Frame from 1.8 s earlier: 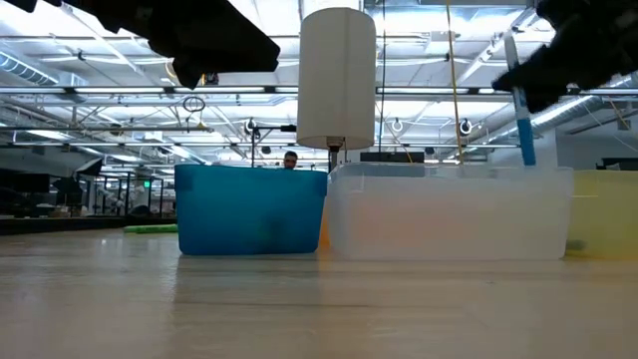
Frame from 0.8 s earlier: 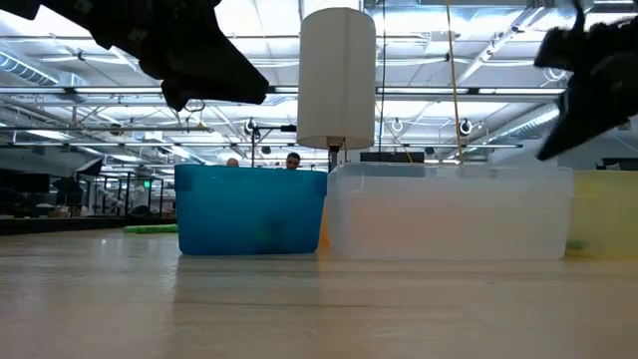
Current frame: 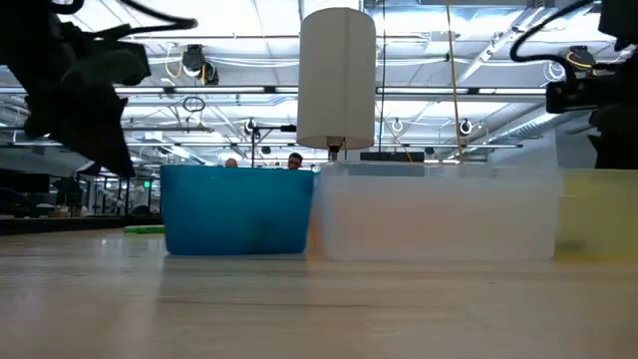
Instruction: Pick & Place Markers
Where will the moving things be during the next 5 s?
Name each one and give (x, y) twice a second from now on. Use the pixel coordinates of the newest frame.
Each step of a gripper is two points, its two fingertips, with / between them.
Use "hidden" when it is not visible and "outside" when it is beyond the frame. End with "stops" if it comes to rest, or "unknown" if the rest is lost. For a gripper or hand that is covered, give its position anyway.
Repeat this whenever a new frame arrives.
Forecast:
blue plastic bin: (236, 209) (203, 209) (164, 209) stops
clear plastic bin: (439, 211) (404, 210) (359, 210) stops
yellow plastic bin: (607, 214) (584, 213) (556, 213) stops
robot's left gripper: (137, 178)/(138, 177) (126, 183)/(127, 183) (125, 184)/(126, 184) (170, 45)/(171, 45) outside (210, 31)/(209, 31) (173, 89)/(172, 89) (170, 111)/(170, 111) (172, 124)/(172, 120) stops
robot's right gripper: (585, 205)/(585, 205) (552, 201)/(552, 201) (544, 199)/(544, 199) (513, 172)/(513, 172) (487, 164)/(488, 161) (468, 148)/(471, 146) (442, 145)/(444, 144) (434, 142)/(436, 143) (478, 181)/(483, 181) (490, 224)/(488, 220) (500, 237)/(499, 233)

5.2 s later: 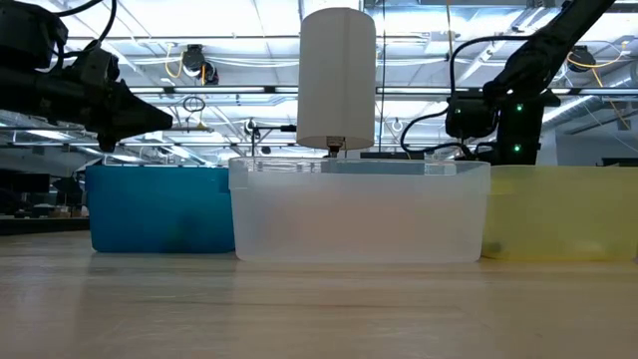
marker with green cap: hidden hidden hidden hidden hidden hidden hidden hidden (427, 115) (398, 157) (369, 199)
robot's right gripper: (504, 239)/(503, 235) (499, 231)/(501, 226) (500, 220)/(502, 215) (501, 217)/(510, 214) (505, 230)/(516, 227) (513, 243)/(520, 240) (509, 234)/(510, 234) (445, 174)/(445, 174) (414, 118)/(413, 120) (376, 142)/(375, 144) (369, 181)/(362, 185)

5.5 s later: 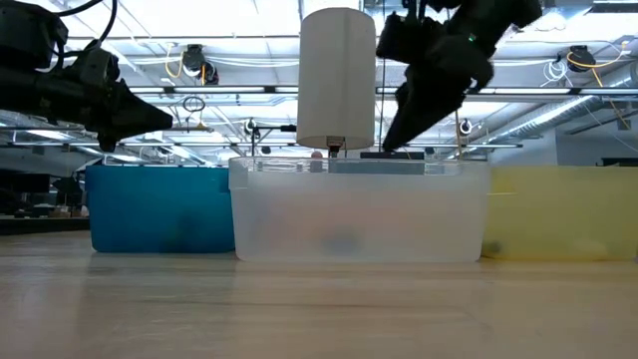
marker with pink cap: hidden hidden hidden hidden hidden hidden hidden (409, 113) (406, 139) (412, 249) (406, 250)
robot's right gripper: (386, 154)/(383, 155) (444, 171)/(452, 167) (470, 218)/(481, 217) (481, 225)/(492, 224) (499, 245)/(508, 243) (497, 238)/(499, 238) (465, 184)/(467, 185) (426, 136)/(426, 137) (407, 151)/(403, 154) (409, 158)/(395, 164) (401, 114)/(402, 112)

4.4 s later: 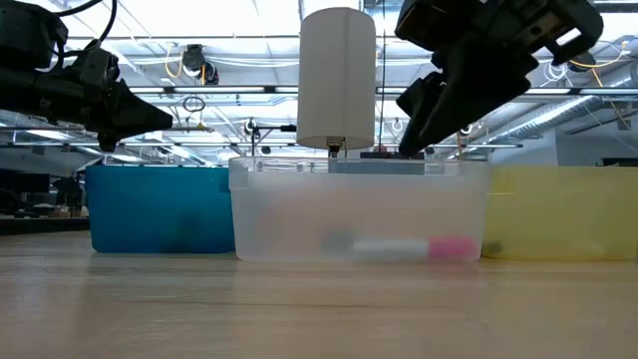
marker with black cap: hidden hidden hidden hidden hidden hidden hidden hidden (406, 105) (388, 160) (364, 233)
robot's right gripper: (417, 156)/(402, 164) (404, 130)/(403, 128) (444, 166)/(453, 165) (451, 209)/(464, 207) (463, 231)/(475, 229) (476, 245)/(487, 243) (482, 244)/(484, 244) (463, 212)/(464, 212) (398, 145)/(398, 146) (397, 116)/(394, 118) (392, 139)/(381, 151)

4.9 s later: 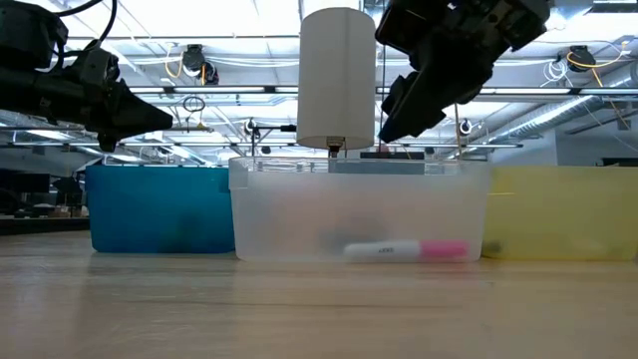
marker with green cap: hidden hidden hidden hidden hidden hidden hidden (418, 156) (405, 147) (395, 141) hidden
robot's right gripper: (392, 139)/(382, 150) (411, 136)/(405, 145) (440, 174)/(447, 173) (441, 224)/(449, 222) (455, 237)/(464, 234) (475, 252)/(477, 251) (446, 207)/(447, 207) (403, 129)/(402, 131) (377, 123)/(375, 125) (385, 131)/(379, 138) (425, 153)/(423, 154)

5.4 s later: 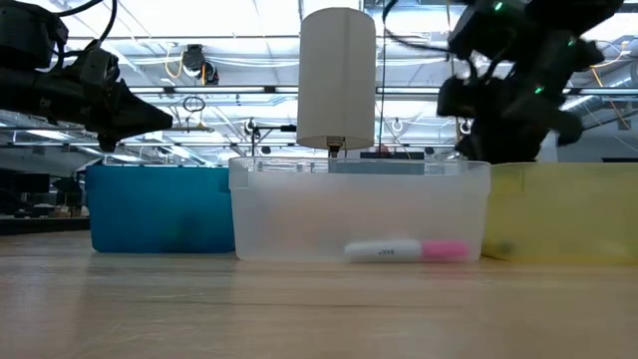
yellow plastic bin: (564, 213) (555, 213) (545, 213) (538, 213) stops
robot's right gripper: (460, 213)/(460, 213) (424, 225)/(424, 225) (402, 209)/(402, 209) (417, 166)/(417, 166) (435, 180)/(439, 177) (445, 226)/(447, 221) (461, 240)/(463, 238) (474, 247)/(475, 247) (442, 205)/(442, 205) (415, 156)/(415, 157) (397, 146)/(394, 148)

